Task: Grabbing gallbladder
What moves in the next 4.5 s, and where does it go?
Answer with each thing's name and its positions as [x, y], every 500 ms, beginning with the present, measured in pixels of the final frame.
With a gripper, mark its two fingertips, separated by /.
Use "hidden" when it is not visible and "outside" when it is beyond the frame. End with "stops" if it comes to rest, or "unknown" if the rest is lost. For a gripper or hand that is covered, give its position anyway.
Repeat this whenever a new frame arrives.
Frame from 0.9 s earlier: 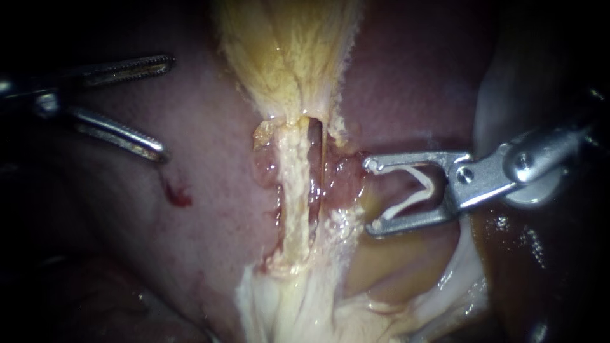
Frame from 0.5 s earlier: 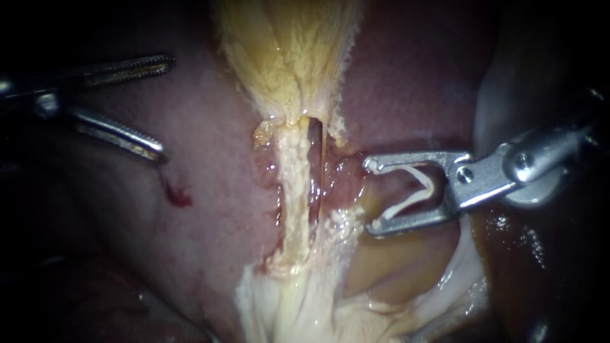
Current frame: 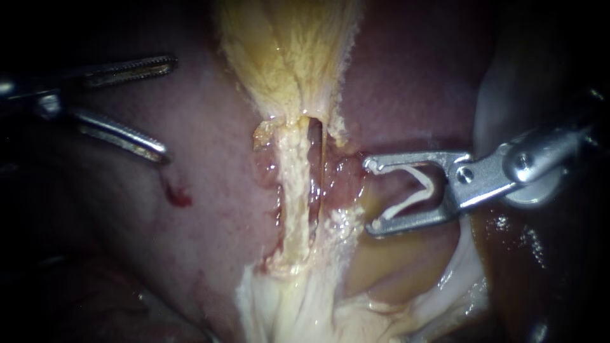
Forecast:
left gripper: [176, 64]/[168, 158] [196, 76]/[190, 175] [223, 92]/[219, 192] [262, 115]/[254, 210] [277, 120]/[275, 195] [277, 104]/[281, 171] [276, 109]/[279, 154] [276, 120]/[275, 138] [251, 115]/[249, 128] [220, 106]/[216, 118]

